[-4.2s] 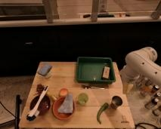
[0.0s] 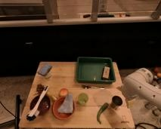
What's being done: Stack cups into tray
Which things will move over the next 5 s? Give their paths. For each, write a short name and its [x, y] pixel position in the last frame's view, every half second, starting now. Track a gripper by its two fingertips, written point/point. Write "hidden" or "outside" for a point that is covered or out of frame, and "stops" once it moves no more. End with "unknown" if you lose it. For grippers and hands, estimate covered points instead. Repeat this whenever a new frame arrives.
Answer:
metal cup: [116, 102] [116, 102] [116, 102] [116, 102] [116, 102] [116, 101] [115, 102] [113, 103] [112, 103] [110, 104] [108, 104]
robot's right gripper: [130, 108]/[118, 90] [128, 110]/[117, 91] [124, 111]/[114, 93] [123, 111]/[113, 93] [121, 108]/[115, 98] [117, 103]/[117, 102] [118, 101]/[117, 100] [117, 99]/[116, 98] [114, 97]/[113, 96] [114, 102]/[109, 96] [112, 106]/[104, 96]

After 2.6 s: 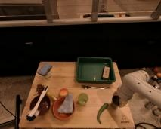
metal cup: [116, 101] [114, 102] [113, 103] [111, 103] [110, 104] [108, 105] [107, 105] [105, 105] [103, 103] [99, 101] [96, 99]
robot's right gripper: [117, 102]/[117, 101] [118, 100]/[117, 99] [117, 98]/[116, 97] [113, 96]/[113, 95] [113, 104]/[108, 97] [112, 107]/[104, 97] [109, 107]/[105, 102] [110, 110]/[102, 99] [109, 109]/[101, 99] [101, 101]/[100, 100] [96, 98]/[96, 97]

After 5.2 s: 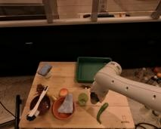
metal cup: [95, 99] [91, 97] [86, 95] [84, 94] [83, 94] [82, 94] [82, 95] [82, 95] [83, 98] stops
robot's right gripper: [95, 97]/[94, 96] [91, 96]/[90, 95] [87, 94]/[86, 94] [84, 94]/[83, 93] [83, 93]/[82, 93] [83, 95]/[80, 92] [88, 99]/[75, 90] [89, 100]/[74, 88] [90, 100]/[74, 89] [90, 101]/[74, 89] [89, 103]/[75, 91]

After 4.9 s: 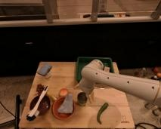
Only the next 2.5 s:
robot's right gripper: [89, 103]/[75, 91] [89, 104]/[75, 91] [89, 105]/[75, 92] [88, 106]/[75, 94] [84, 103]/[78, 97] [83, 99]/[82, 99]

